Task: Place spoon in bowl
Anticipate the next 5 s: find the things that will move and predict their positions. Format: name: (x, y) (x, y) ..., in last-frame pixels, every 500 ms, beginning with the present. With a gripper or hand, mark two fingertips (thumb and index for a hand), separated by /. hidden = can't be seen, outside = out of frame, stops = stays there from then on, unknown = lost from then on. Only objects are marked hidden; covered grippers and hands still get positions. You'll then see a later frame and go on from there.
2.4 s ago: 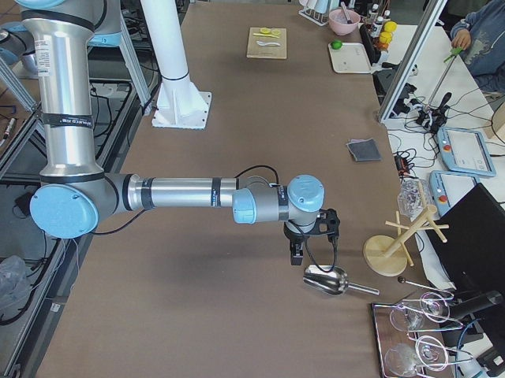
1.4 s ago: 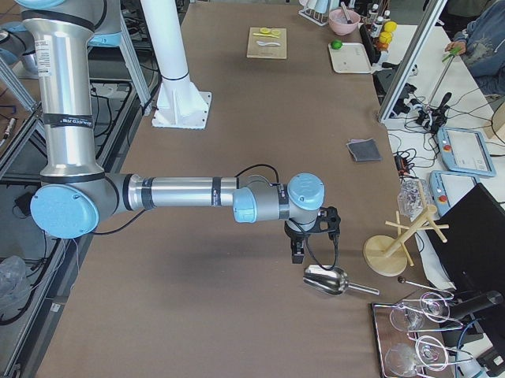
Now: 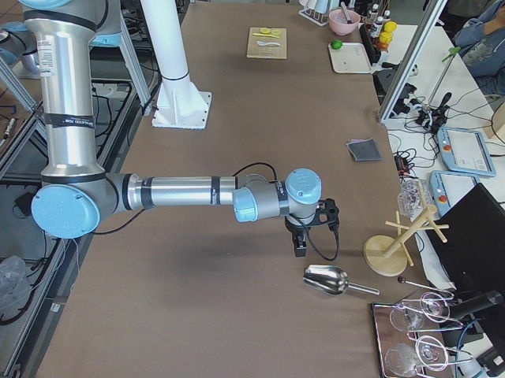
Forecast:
light green bowl: hidden hidden hidden hidden (271, 202) (272, 196) (273, 189) (272, 175) (268, 146) (264, 124) (260, 113)
left gripper: (301, 257)/(300, 248) (298, 251)/(298, 243) (294, 244)/(294, 236) (289, 237)/(289, 229) (285, 230)/(285, 222) (284, 220)/(284, 213) (283, 209)/(283, 204) (281, 191)/(281, 187) (276, 158)/(276, 155) (271, 134)/(271, 131) (265, 122)/(265, 119)
right gripper: outside outside outside outside (286, 25)/(286, 22) (283, 31)/(283, 28) (280, 38)/(280, 34) (278, 43)/(278, 39) (275, 45)/(275, 41) stops
person's hand: outside outside outside outside (499, 25)/(503, 30) (482, 33)/(484, 39) (461, 43)/(460, 49) (447, 49)/(444, 56) stops

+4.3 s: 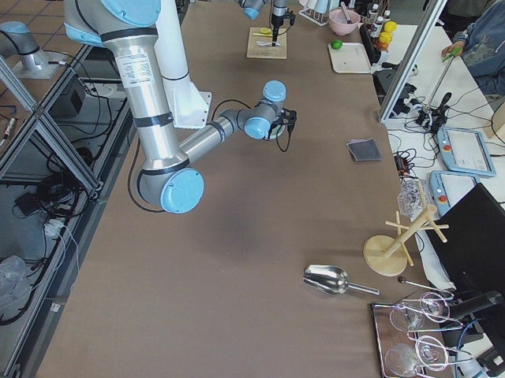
white spoon: (268, 43) (268, 43) (269, 45) (272, 51) (272, 66) (265, 81) (260, 92) (262, 100) (264, 108) stops
light green bowl: (266, 128) (262, 117) (258, 110) stops
left gripper: (273, 139)/(273, 135) (267, 127)/(267, 124) (263, 119)/(263, 115) (260, 119)/(260, 115) (259, 125)/(259, 120) (264, 142)/(264, 136) (270, 166)/(270, 160) (272, 188)/(272, 182) (274, 210)/(274, 203) (278, 227)/(278, 219) (281, 235)/(281, 227)
right gripper: (274, 46)/(274, 43) (274, 46)/(274, 43) (275, 47)/(275, 44) (278, 52)/(278, 50) (277, 67)/(277, 65) (272, 82)/(272, 80) (270, 87)/(270, 84) (273, 80)/(273, 77) (276, 74)/(276, 70) (281, 41)/(281, 37) (280, 21)/(280, 18)

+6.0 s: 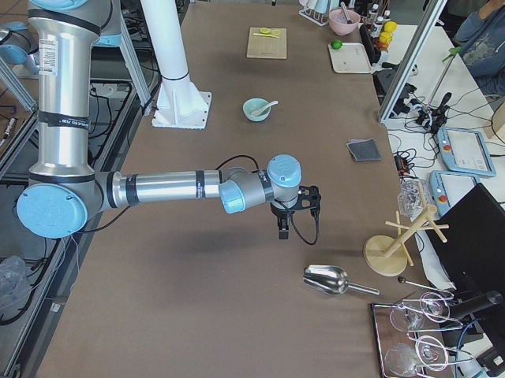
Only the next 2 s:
person's hand: (497, 2)/(503, 2) (483, 11)/(488, 11) (470, 20)/(475, 22) (461, 32)/(462, 35) (451, 43)/(449, 48)

